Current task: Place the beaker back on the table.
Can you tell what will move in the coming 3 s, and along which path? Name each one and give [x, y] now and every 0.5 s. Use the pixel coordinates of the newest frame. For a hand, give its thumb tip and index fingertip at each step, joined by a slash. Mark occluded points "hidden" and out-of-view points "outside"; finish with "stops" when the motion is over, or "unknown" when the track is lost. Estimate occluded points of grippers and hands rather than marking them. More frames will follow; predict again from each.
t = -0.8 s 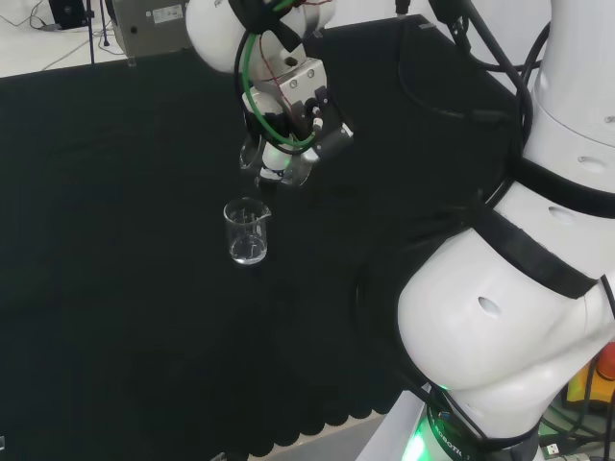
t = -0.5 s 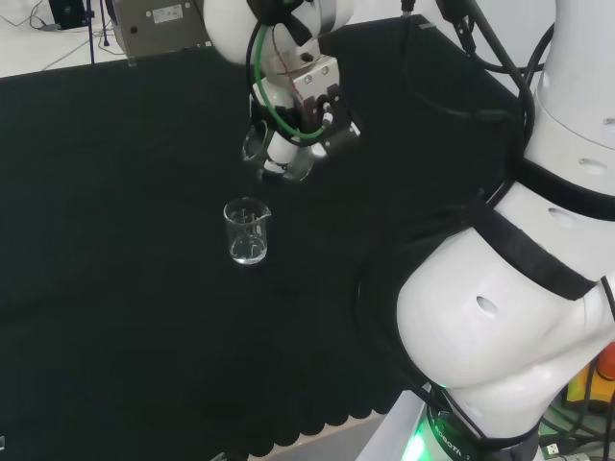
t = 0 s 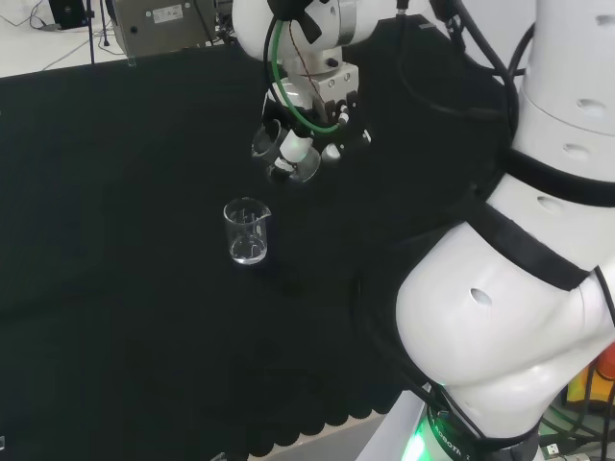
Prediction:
clear glass beaker: [285, 152] [281, 155] [277, 159] [276, 161] stops
white and black robot hand: [272, 175]/[266, 127] [269, 176]/[265, 131] [266, 176]/[265, 136] [264, 177]/[265, 138] stops

